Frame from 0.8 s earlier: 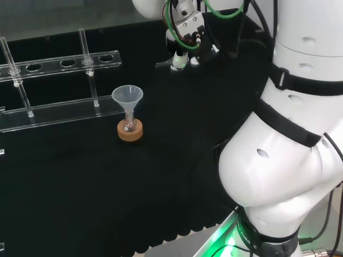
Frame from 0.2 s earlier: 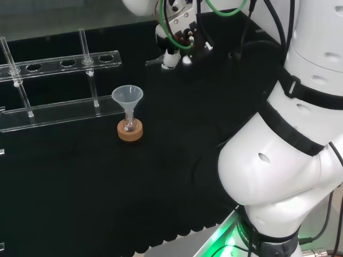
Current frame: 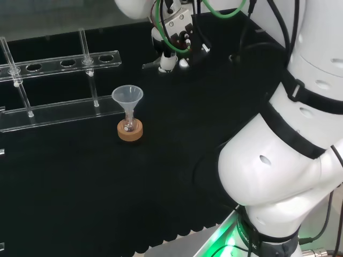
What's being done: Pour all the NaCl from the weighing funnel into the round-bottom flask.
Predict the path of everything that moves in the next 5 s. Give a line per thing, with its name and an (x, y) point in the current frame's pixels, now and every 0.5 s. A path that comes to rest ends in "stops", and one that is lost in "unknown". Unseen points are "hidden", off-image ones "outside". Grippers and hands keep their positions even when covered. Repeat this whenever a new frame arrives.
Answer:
clear glass weighing funnel: (167, 63) (167, 65) (161, 73) (156, 74) (153, 74) (148, 78) (146, 80) (146, 80) stops
robot's hand: (169, 69) (171, 72) (166, 79) (163, 80) (159, 80) (157, 85) (156, 84) (157, 84) (156, 82) (156, 80) (156, 79)

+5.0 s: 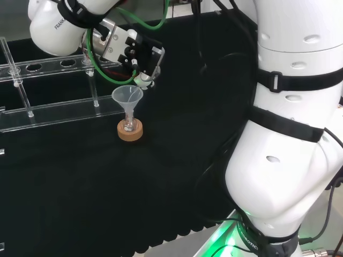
clear glass weighing funnel: (143, 80) (141, 81) (140, 81) (139, 81) (139, 81) (139, 81) (138, 79) (138, 76) (139, 72) (140, 68) (146, 63)
robot's hand: (156, 79) (154, 79) (151, 78) (151, 77) (152, 76) (151, 75) (150, 74) (150, 73) (149, 73) (148, 72) (152, 69)

